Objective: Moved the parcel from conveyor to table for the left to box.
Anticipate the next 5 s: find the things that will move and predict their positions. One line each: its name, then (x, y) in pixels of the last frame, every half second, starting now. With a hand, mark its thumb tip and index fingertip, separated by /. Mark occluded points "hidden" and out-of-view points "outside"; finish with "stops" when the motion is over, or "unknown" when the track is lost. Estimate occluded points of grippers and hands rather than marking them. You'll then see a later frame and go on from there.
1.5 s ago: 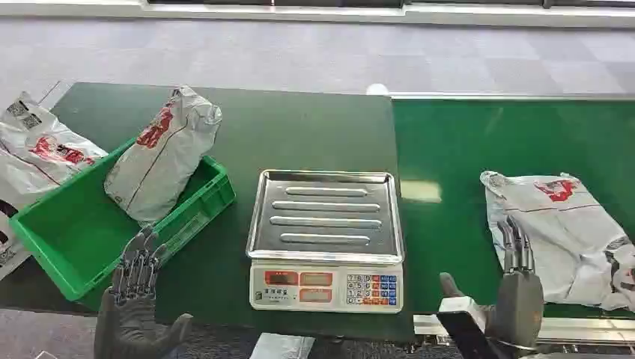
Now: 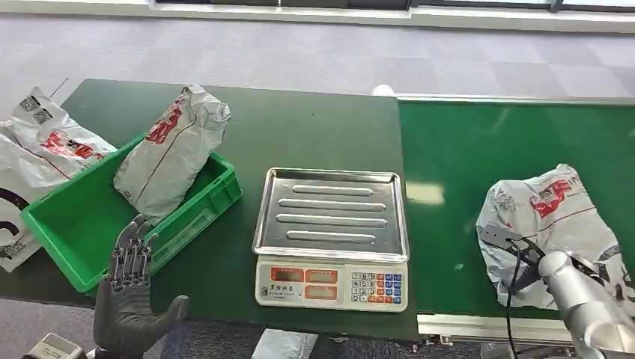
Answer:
white plastic parcel with red and black print: (551, 239) (546, 243) (535, 204) (468, 185) (366, 200) (264, 215) (250, 221) (259, 224) (267, 227) (271, 229) (276, 230)
left robot hand: (185, 299)/(155, 236) (180, 296)/(149, 235) (171, 296)/(139, 236) (172, 293)/(138, 234) (180, 289)/(146, 230) (188, 284)/(153, 227) (191, 288)/(156, 229) (194, 294)/(157, 234) (202, 294)/(166, 232) (235, 272)/(209, 205) (264, 258)/(248, 193)
right robot hand: (511, 255)/(536, 232) (515, 251)/(535, 233) (518, 211)/(538, 193) (466, 195)/(480, 175) (378, 212)/(380, 190) (289, 230)/(280, 204) (273, 236)/(259, 205) (275, 240)/(257, 202) (291, 243)/(279, 197) (364, 244)/(392, 185) (411, 245)/(466, 180)

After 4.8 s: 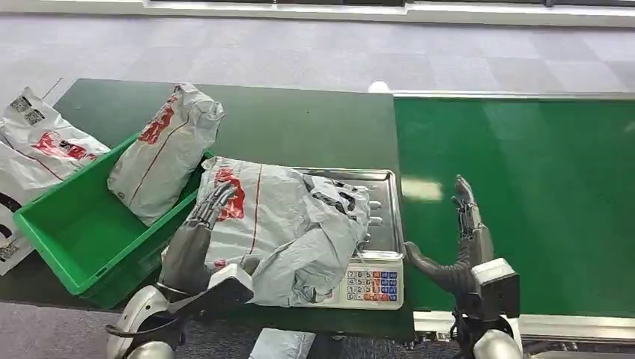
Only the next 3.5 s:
white plastic parcel with red and black print: (273, 230) (280, 229) (287, 229) (283, 227) (240, 205) (137, 132) (137, 150) (137, 164)
left robot hand: (255, 259)/(234, 189) (278, 256)/(269, 199) (300, 254)/(304, 209) (299, 239)/(302, 208) (242, 201)/(227, 179) (127, 157)/(105, 124) (109, 173)/(72, 123) (95, 186)/(46, 123)
right robot hand: (408, 245)/(459, 178) (416, 245)/(475, 181) (424, 244)/(491, 184) (431, 246)/(503, 189) (438, 251)/(513, 198) (443, 257)/(519, 206) (428, 259)/(498, 201) (416, 260)/(481, 197)

